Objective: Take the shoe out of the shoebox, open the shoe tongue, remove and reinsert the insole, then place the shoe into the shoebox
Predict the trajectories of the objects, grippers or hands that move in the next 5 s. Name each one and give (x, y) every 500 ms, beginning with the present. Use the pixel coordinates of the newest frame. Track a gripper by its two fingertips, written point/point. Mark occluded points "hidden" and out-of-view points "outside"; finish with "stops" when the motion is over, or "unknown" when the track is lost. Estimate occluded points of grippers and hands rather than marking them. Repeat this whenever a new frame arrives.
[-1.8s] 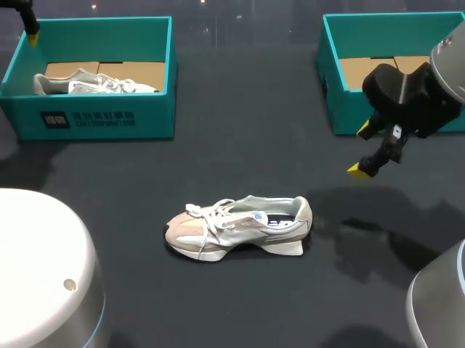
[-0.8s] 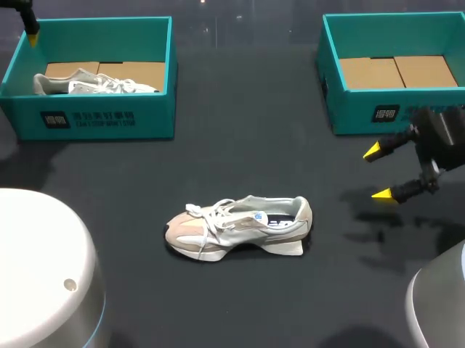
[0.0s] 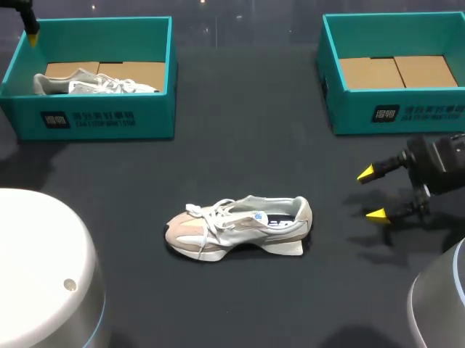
robot's right gripper: (367, 219)/(359, 186) (367, 225)/(362, 194) (358, 230)/(352, 198) (345, 235)/(341, 203) (343, 237)/(340, 204) (326, 244)/(324, 210) (319, 244)/(316, 210) (313, 244)/(309, 210) (303, 245)/(300, 212) (298, 245)/(295, 212) (293, 245)/(290, 212)

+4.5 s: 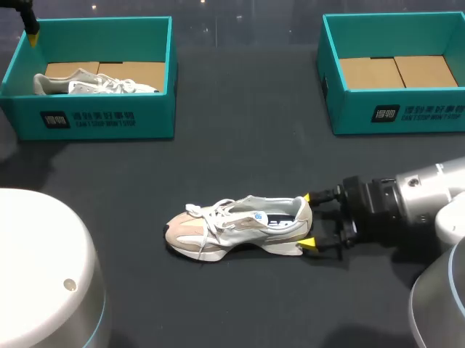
robot's left gripper: (30, 44)/outside (30, 44)/outside (30, 44)/outside (30, 44)/outside (30, 44)/outside (30, 44)/outside (30, 44)/outside (42, 49)/outside (59, 66)/(21, 82) (88, 78)/(64, 100) (107, 95)/(107, 120)
robot's right gripper: (298, 245)/(295, 212) (293, 245)/(290, 212) (287, 248)/(285, 214) (282, 248)/(279, 215) stops

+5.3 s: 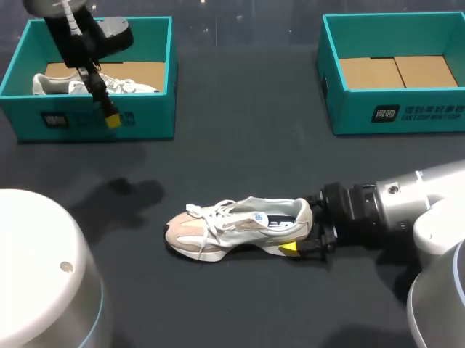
robot's left gripper: (102, 103)/(115, 126) (121, 138)/(155, 153) (138, 168)/(183, 172) (178, 178)/(224, 180) (207, 192)/(252, 195) (226, 196)/(269, 201) (241, 209)/(281, 215) (236, 218)/(273, 225) (231, 220)/(259, 228) (234, 218)/(256, 224) (230, 214)/(250, 220)

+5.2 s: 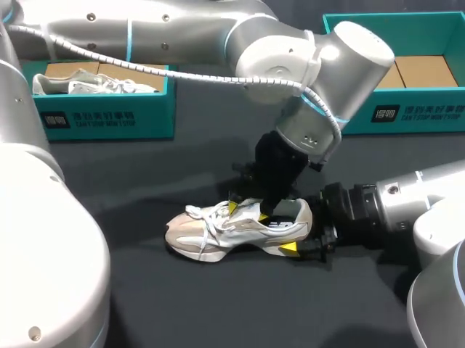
robot's left gripper: (232, 213)/(251, 220) (241, 213)/(255, 220) (237, 214)/(239, 215) (225, 210)/(238, 216) (237, 203)/(246, 208) (235, 204)/(237, 204) (204, 203)/(206, 204) (187, 212)/(188, 212) (178, 223)/(179, 223) (166, 225)/(178, 228) (167, 206)/(183, 210)

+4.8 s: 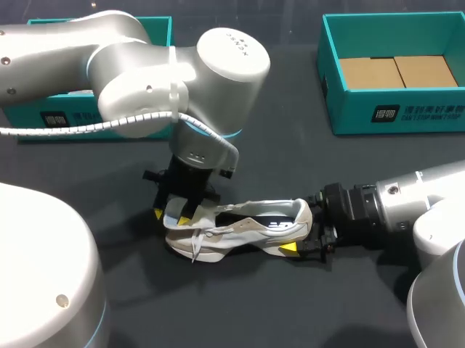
robot's left gripper: (162, 216)/(178, 221) (183, 185)/(201, 191) (218, 172)/(224, 176) (239, 172)/(239, 172) (255, 189)/(255, 189) (261, 203)/(261, 203) (265, 214)/(265, 214) (270, 220)/(270, 220) (262, 230)/(262, 230) (259, 233)/(259, 236) (262, 226)/(261, 240)

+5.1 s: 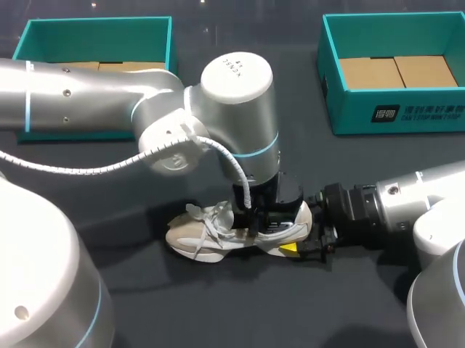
black and blue insole: (240, 232) (240, 230) (239, 225) (233, 219) (248, 214) (257, 213) (260, 214) (261, 214) (264, 210) stops
robot's left gripper: (263, 227)/(262, 240) (261, 230)/(261, 231) (252, 222)/(252, 222) (246, 220)/(245, 221) (262, 210)/(262, 211) (272, 205)/(273, 208) (271, 204)/(274, 222) (276, 203)/(282, 222) (285, 200)/(286, 202) (284, 199)/(286, 206) (282, 204)/(282, 206)

